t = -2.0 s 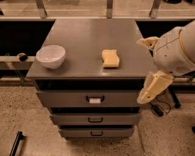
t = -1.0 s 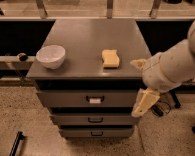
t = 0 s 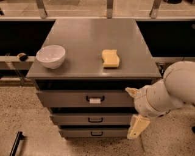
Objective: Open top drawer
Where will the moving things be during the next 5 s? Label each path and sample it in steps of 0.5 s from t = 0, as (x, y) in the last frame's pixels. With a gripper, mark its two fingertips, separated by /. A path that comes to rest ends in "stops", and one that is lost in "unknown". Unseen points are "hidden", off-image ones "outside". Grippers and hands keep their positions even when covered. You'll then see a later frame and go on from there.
robot gripper with yellow fingers: (126, 89)/(129, 138) (124, 94)/(128, 139) (125, 93)/(130, 134) (125, 88)/(130, 127) (125, 86)/(129, 122) (124, 83)/(128, 116) (124, 85)/(126, 113) (124, 88)/(125, 106) (124, 89)/(125, 104) (124, 86)/(126, 109) (123, 83)/(127, 114)

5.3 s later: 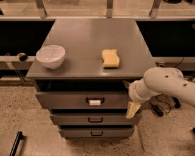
grey drawer with white-tagged handle: (93, 95) (93, 96) (93, 97) (94, 99) (94, 101) (94, 103) (94, 105) stops
robot gripper with yellow fingers: (123, 81)/(128, 118) (121, 88)/(124, 113) (119, 93)/(122, 114) (118, 97)/(121, 119) (117, 101)/(121, 125) (119, 106)/(122, 130) (120, 109)/(123, 135) (121, 107)/(124, 133) (122, 99)/(124, 114) (123, 97)/(124, 103) (122, 97)/(123, 100)

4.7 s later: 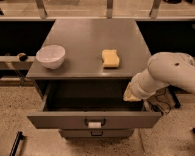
grey drawer with white-tagged handle: (94, 105) (94, 105) (94, 105) (94, 105) (94, 106) (94, 111) (94, 115) (94, 117) stops
robot gripper with yellow fingers: (124, 97)/(124, 99) (123, 97)/(123, 100) (123, 100)/(123, 103) (122, 105)/(122, 107) (119, 110)/(120, 113) (115, 118)/(116, 121) (112, 125)/(114, 127) (113, 127)/(115, 130) (116, 125)/(118, 128) (124, 117)/(125, 121) (127, 115)/(128, 119)

